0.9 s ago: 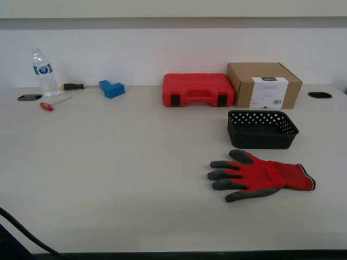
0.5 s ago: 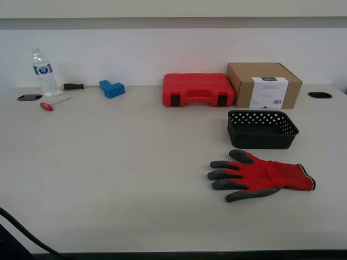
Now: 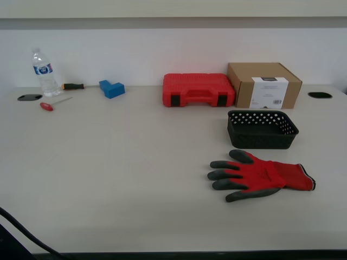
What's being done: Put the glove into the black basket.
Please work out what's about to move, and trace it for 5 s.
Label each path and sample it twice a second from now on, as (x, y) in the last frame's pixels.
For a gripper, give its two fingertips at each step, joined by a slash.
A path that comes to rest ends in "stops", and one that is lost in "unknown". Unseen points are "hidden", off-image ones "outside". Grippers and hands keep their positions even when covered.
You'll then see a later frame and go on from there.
red and black work glove: (259, 175) (259, 175) (259, 175) (259, 175) (259, 175) (259, 175) (259, 175) (254, 168) (245, 157) (251, 147) (260, 137)
robot's right gripper: outside (323, 54)/(324, 54) (293, 132)/(293, 132) (278, 150)/(278, 150) (258, 153)/(264, 154) (255, 161)/(271, 162) (241, 159)/(254, 158) (245, 168)/(252, 167) (239, 151)/(239, 151) (245, 80)/(245, 80) (265, 95)/(265, 94)

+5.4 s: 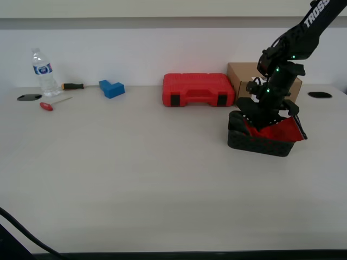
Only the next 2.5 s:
red and black work glove: (267, 129) (263, 127) (259, 125) (255, 124) stops
black perforated plastic basket: (262, 135) (258, 134) (254, 133) (250, 132) stops
robot's right gripper: (255, 133)/(255, 133) (247, 116)/(251, 116) (238, 96)/(244, 98) (235, 16)/(240, 18) (234, 13)/(240, 15) (234, 13)/(240, 14)

